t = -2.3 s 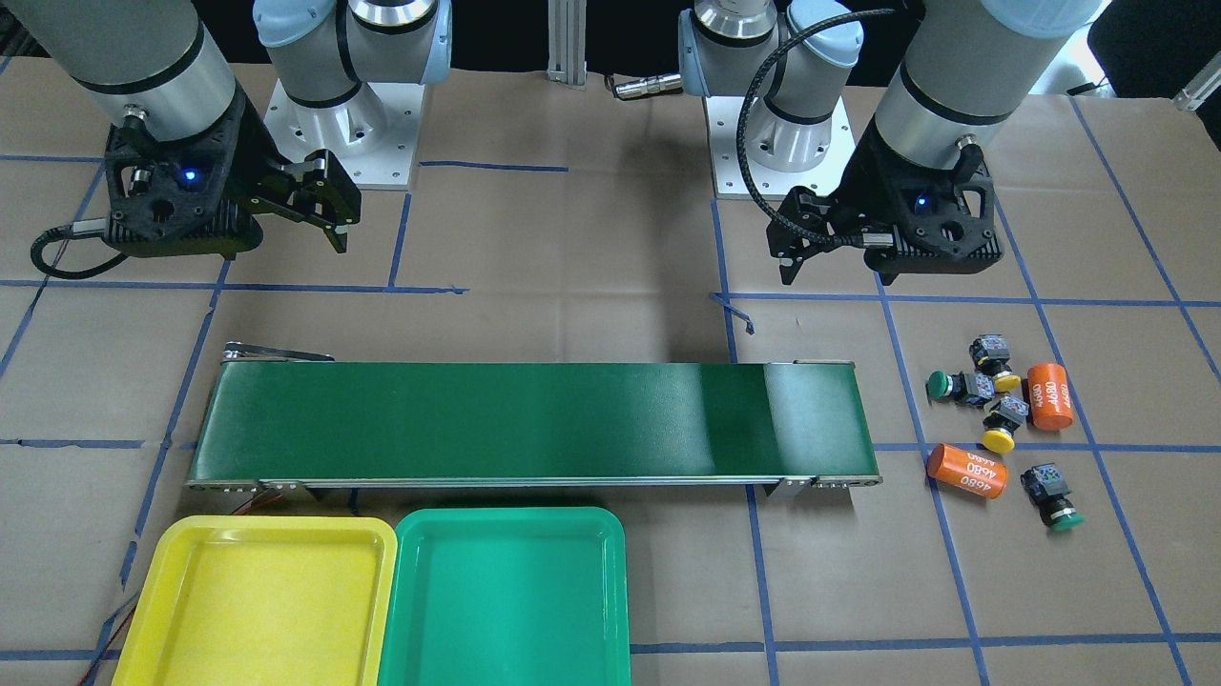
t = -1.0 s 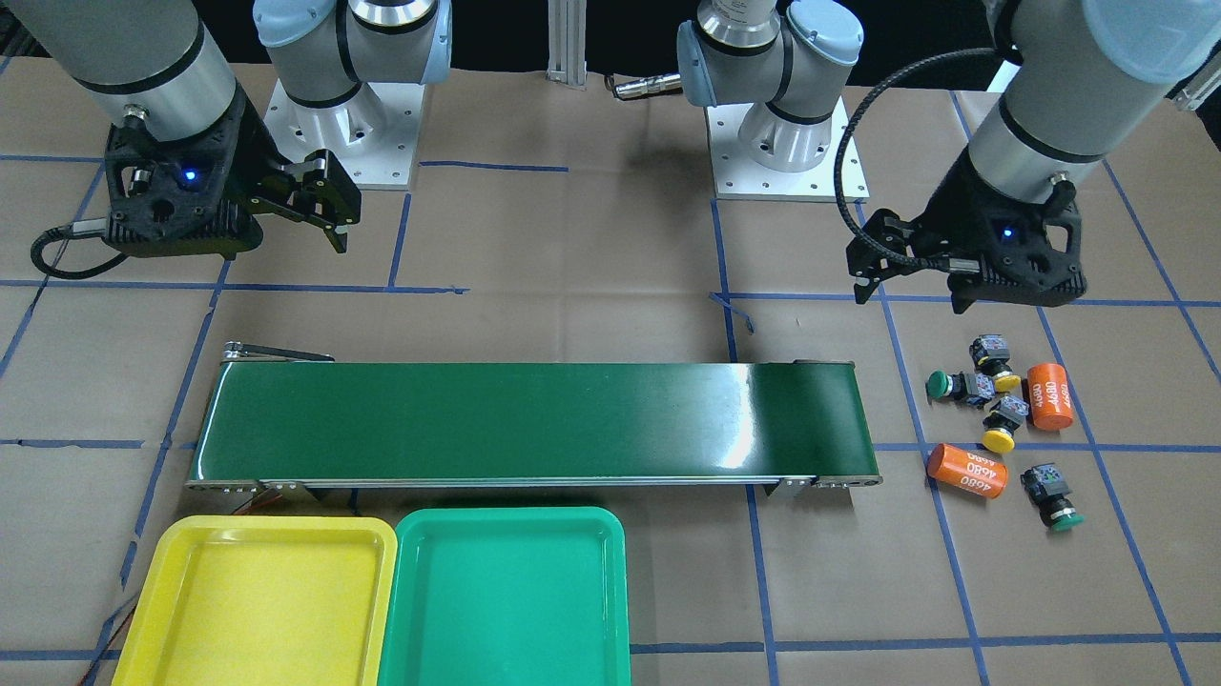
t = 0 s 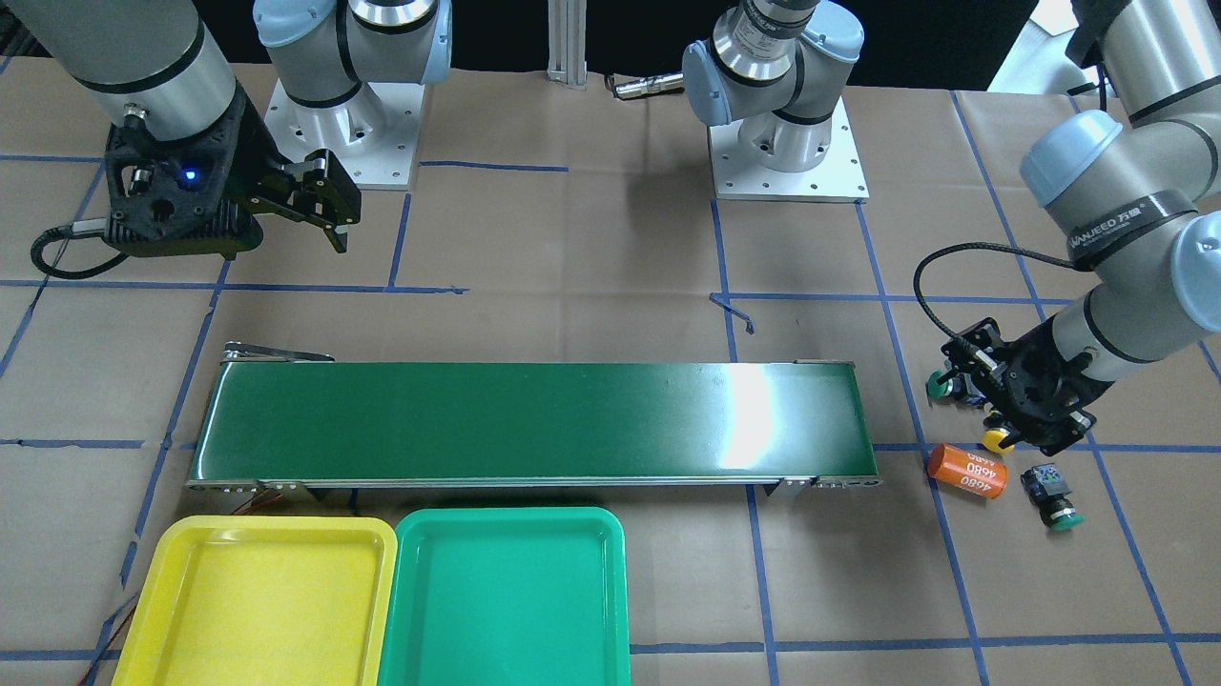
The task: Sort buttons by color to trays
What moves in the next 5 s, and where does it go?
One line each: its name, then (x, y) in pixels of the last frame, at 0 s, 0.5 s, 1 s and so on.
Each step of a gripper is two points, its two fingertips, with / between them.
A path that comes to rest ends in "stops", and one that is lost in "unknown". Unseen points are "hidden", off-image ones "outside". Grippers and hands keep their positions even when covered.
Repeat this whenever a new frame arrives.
orange cylinder: (965, 471) (965, 471) (965, 471) (965, 471) (956, 435) (895, 420) (824, 410) (780, 409) (743, 412) (705, 412) (666, 412)
robot's left gripper: (995, 438)/(941, 379) (976, 461)/(951, 395) (962, 491)/(953, 428) (956, 493)/(951, 449) (955, 463)/(950, 427) (872, 428)/(866, 391) (810, 429)/(806, 392) (812, 435)/(805, 373) (905, 420)/(892, 352) (971, 385)/(963, 323) (961, 386)/(954, 329)
robot's right gripper: (340, 246)/(239, 252) (340, 246)/(240, 252) (340, 246)/(239, 252) (340, 246)/(239, 252) (340, 246)/(240, 252) (340, 246)/(239, 252) (341, 243)/(241, 253) (345, 235)/(247, 260) (364, 223)/(294, 281) (406, 221)/(377, 295) (420, 261)/(406, 332)

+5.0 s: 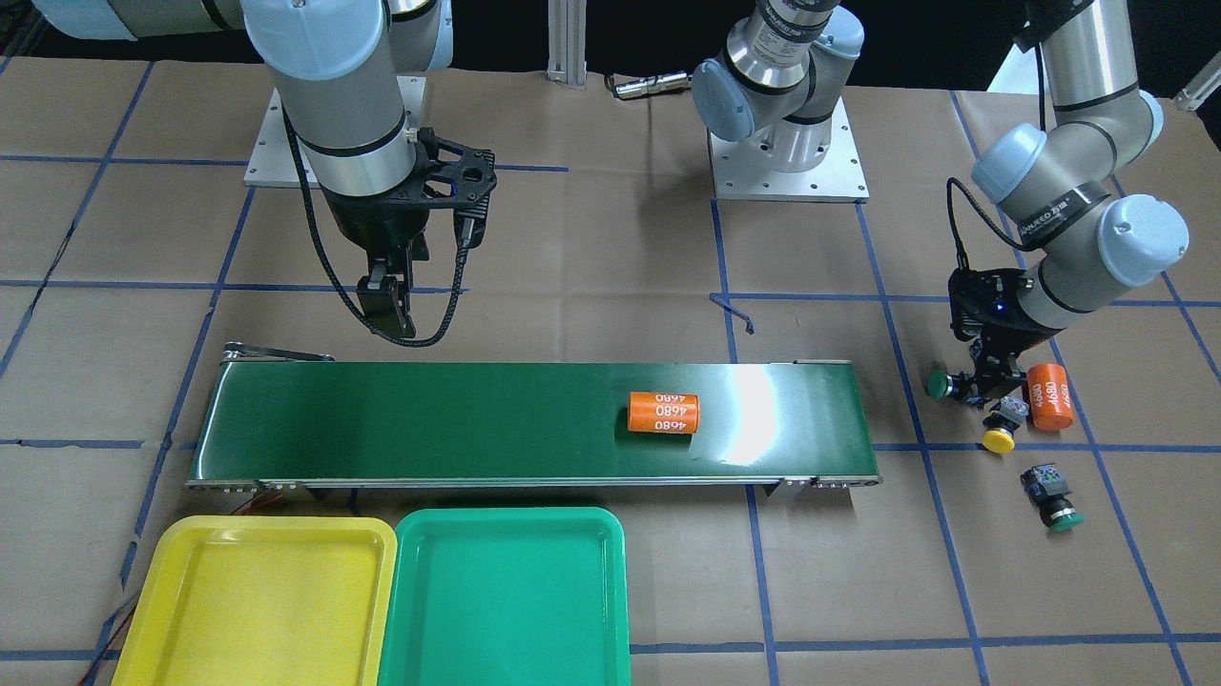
orange cylinder: (664, 412) (623, 412) (581, 412) (540, 412) (499, 412) (458, 412) (416, 412) (373, 412) (331, 412) (289, 412) (247, 412)
green push button: (960, 387) (960, 387) (954, 387) (945, 388) (907, 389) (853, 392) (805, 399) (759, 406) (720, 406) (681, 406) (642, 406)
robot's left gripper: (960, 387)/(953, 331) (959, 398)/(950, 344) (952, 411)/(945, 363) (946, 404)/(942, 379) (910, 401)/(905, 374) (825, 415)/(817, 387) (826, 430)/(812, 381) (931, 420)/(896, 362) (1059, 398)/(1005, 353) (1111, 413)/(1052, 374) (1082, 415)/(1029, 376)
robot's right gripper: (420, 261)/(405, 332) (414, 265)/(400, 335) (415, 263)/(401, 333) (418, 265)/(404, 334) (416, 261)/(402, 331) (417, 253)/(399, 323) (416, 246)/(398, 315) (420, 248)/(403, 318) (420, 253)/(404, 322) (424, 260)/(409, 330) (436, 295)/(422, 365)

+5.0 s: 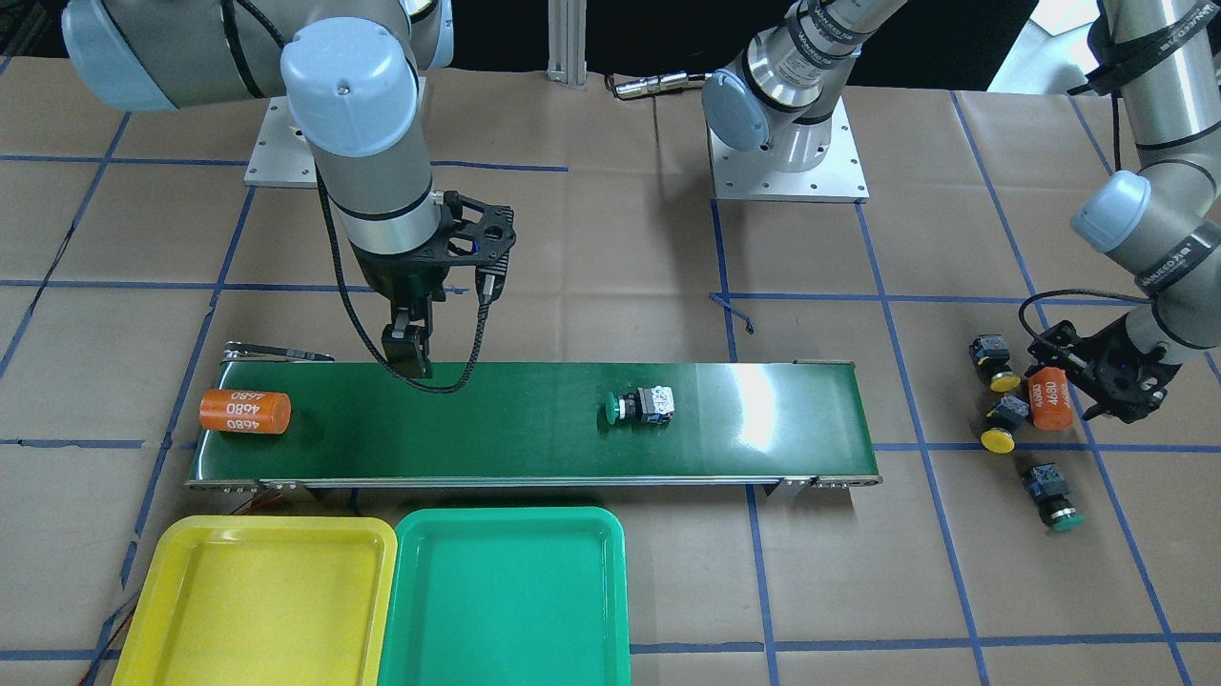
orange cylinder: (244, 412) (184, 423) (137, 431) (127, 433) stops
green push button: (639, 406) (602, 406) (564, 407) (524, 409) (483, 414) (447, 432) (477, 483) (507, 534) (527, 557) (545, 568) (557, 575)
orange cylinder: (1049, 396) (1055, 397) (1041, 400) (973, 405) (898, 408) (803, 400) (760, 403) (718, 405) (678, 409) (640, 414) (600, 417)
robot's left gripper: (1080, 415)/(1028, 376) (1069, 410)/(1028, 378) (1082, 405)/(1052, 383) (1060, 406)/(1031, 377) (905, 429)/(891, 393) (812, 419)/(806, 381) (824, 412)/(813, 355) (971, 385)/(931, 330) (1045, 358)/(996, 320) (1031, 364)/(985, 342) (1004, 372)/(969, 356)
robot's right gripper: (439, 299)/(425, 368) (519, 344)/(513, 412) (567, 366)/(567, 432) (534, 381)/(534, 448) (490, 397)/(484, 447) (446, 408)/(442, 441) (405, 434)/(400, 468) (486, 518)/(484, 554) (529, 528)/(530, 592) (475, 480)/(468, 565) (412, 314)/(400, 396)

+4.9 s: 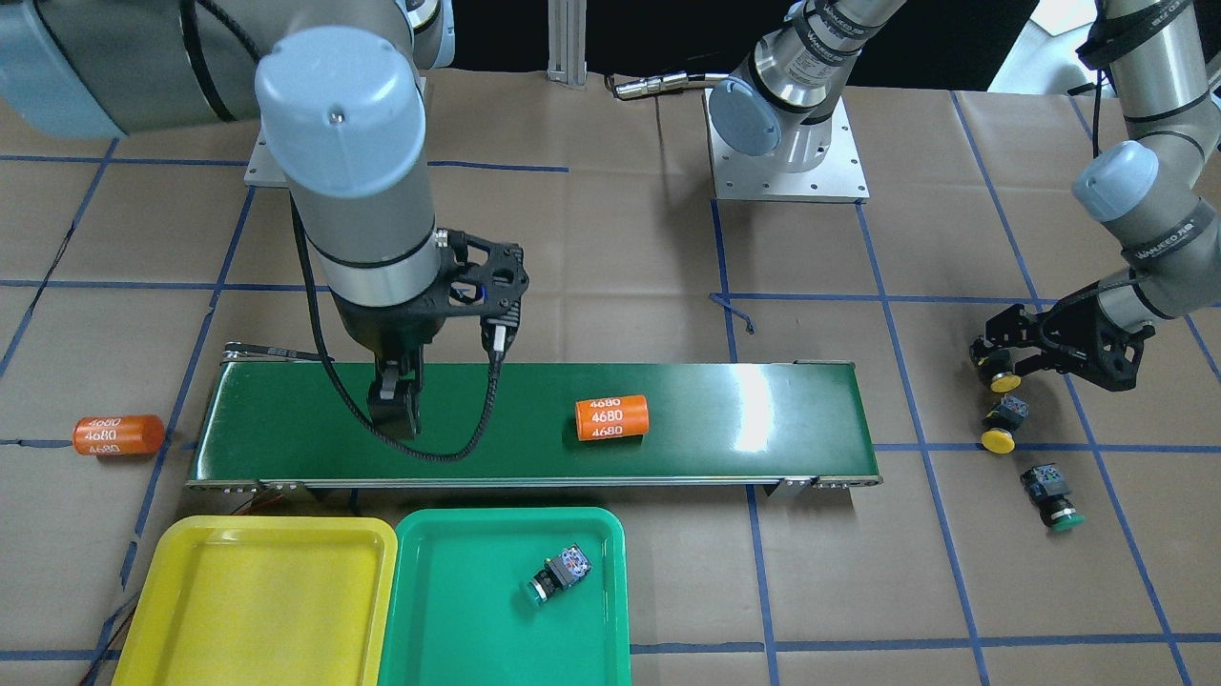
orange cylinder: (612, 417) (570, 417) (528, 416) (486, 415) (445, 415) (403, 415) (361, 415) (318, 415) (276, 414) (231, 419) (177, 435)
yellow push button: (994, 362) (996, 365) (997, 368) (947, 373) (857, 378) (789, 387) (745, 400) (704, 409) (665, 410) (626, 409) (587, 408)
robot's left gripper: (1010, 371)/(972, 353) (992, 370)/(970, 360) (1010, 371)/(986, 359) (956, 384)/(932, 363) (847, 396)/(832, 368) (790, 399)/(786, 370) (746, 413)/(746, 384) (779, 430)/(768, 368) (939, 434)/(894, 373) (1036, 424)/(980, 374) (1032, 434)/(979, 390)
robot's right gripper: (424, 355)/(412, 438) (399, 273)/(392, 352) (402, 272)/(399, 350) (404, 268)/(398, 346) (408, 272)/(398, 347) (410, 275)/(400, 349) (410, 275)/(400, 349) (409, 276)/(399, 349) (416, 285)/(406, 358) (471, 334)/(462, 406) (548, 369)/(543, 436)

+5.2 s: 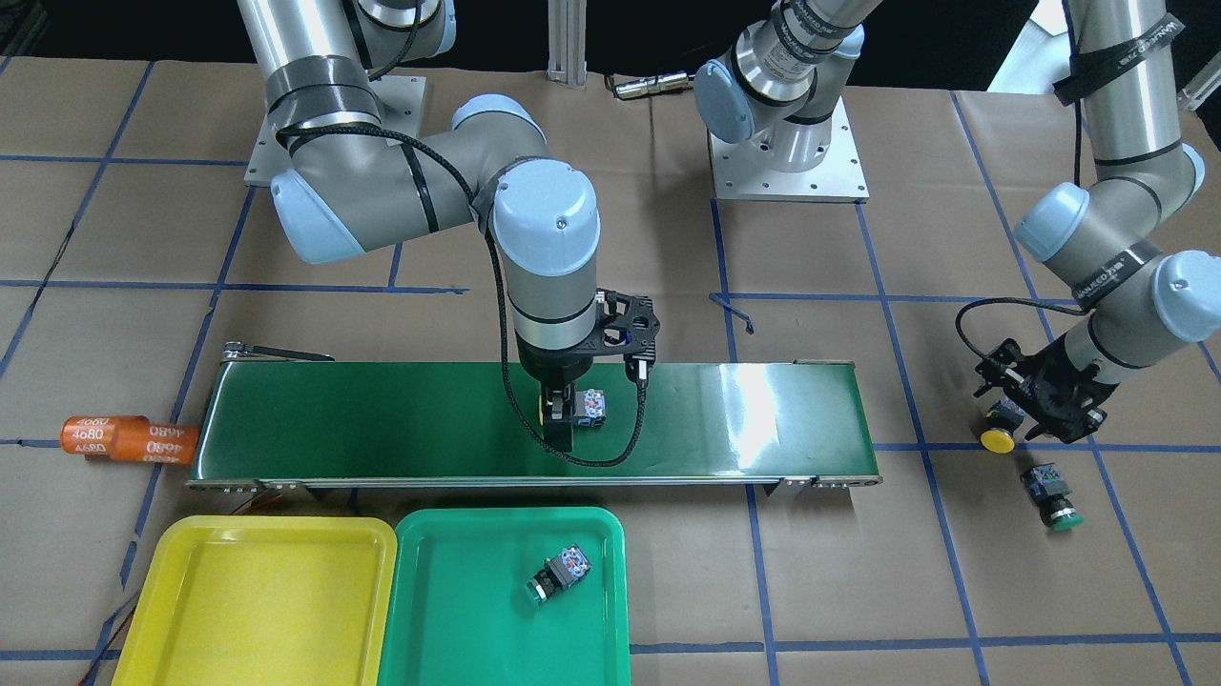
orange cylinder: (155, 442) (151, 464) (148, 486) (145, 508) stops
yellow push button: (570, 408) (525, 419) (480, 430) (435, 441) (377, 494) (317, 553) (263, 606) stops
yellow push button: (1004, 423) (959, 416) (914, 410) (870, 403) (821, 406) (773, 410) (725, 414) (685, 414) (645, 414) (605, 414) (565, 414)
robot's left gripper: (1023, 435)/(976, 395) (1015, 427)/(992, 408) (1001, 418)/(977, 396) (894, 414)/(880, 386) (797, 419)/(795, 391) (765, 420)/(765, 392) (826, 438)/(812, 380) (995, 442)/(942, 393) (1082, 441)/(1013, 417) (1085, 443)/(1024, 433) (1088, 479)/(1027, 470)
robot's right gripper: (561, 376)/(559, 442) (541, 381)/(545, 446) (495, 397)/(491, 456) (447, 426)/(446, 456) (354, 472)/(352, 504) (274, 573)/(265, 609) (254, 555)/(228, 628) (318, 430)/(297, 509) (423, 365)/(409, 438) (532, 351)/(523, 418) (566, 372)/(565, 436)

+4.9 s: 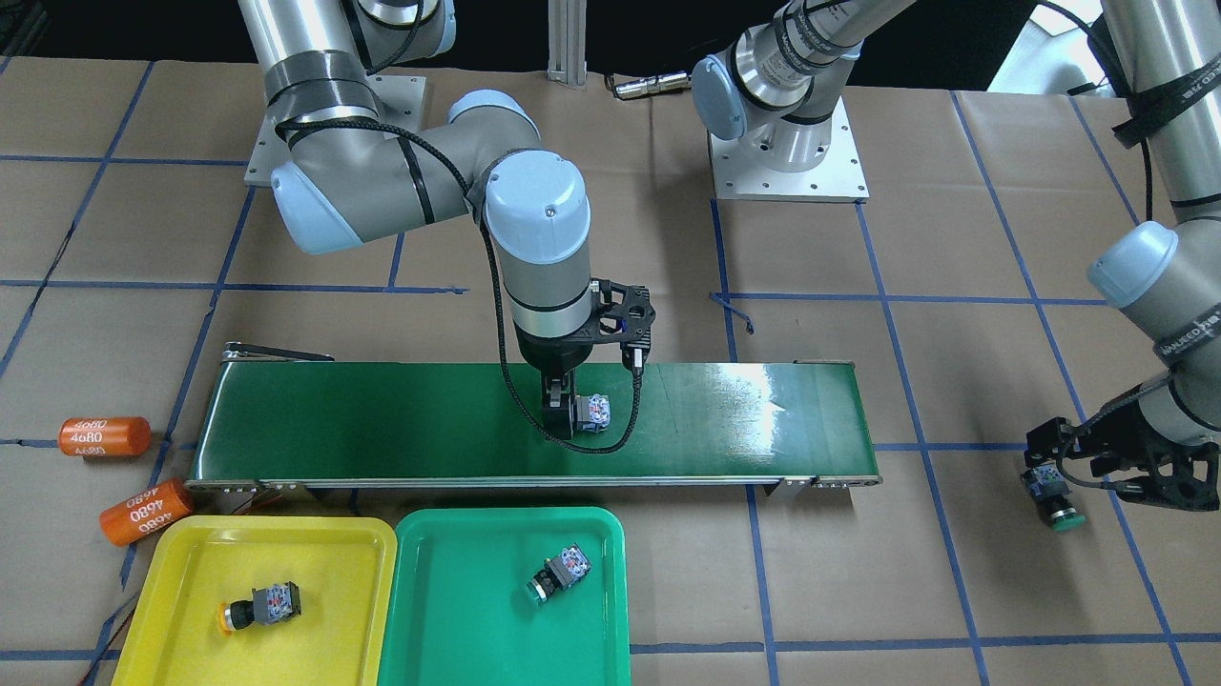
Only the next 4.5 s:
yellow push button: (576, 414) (536, 417) (494, 423) (438, 439) (344, 470) (304, 558) (264, 647) (254, 669) stops
green push button: (1051, 495) (1051, 495) (1057, 497) (1063, 499) (1002, 484) (897, 452) (793, 420) (735, 412) (693, 413) (664, 414)
robot's left gripper: (1086, 469)/(1025, 460) (1076, 489)/(1018, 481) (1065, 499)/(1028, 494) (1082, 502)/(1045, 490) (1007, 503)/(977, 473) (832, 464)/(825, 431) (768, 427)/(768, 397) (753, 436)/(745, 382) (782, 413)/(740, 349) (813, 337)/(740, 286)
robot's right gripper: (565, 366)/(561, 431) (546, 383)/(551, 446) (491, 408)/(488, 455) (444, 423)/(440, 454) (330, 462)/(323, 497) (247, 596)/(237, 635) (229, 635)/outside (236, 549)/(214, 642) (327, 429)/(307, 517) (386, 345)/(369, 422)

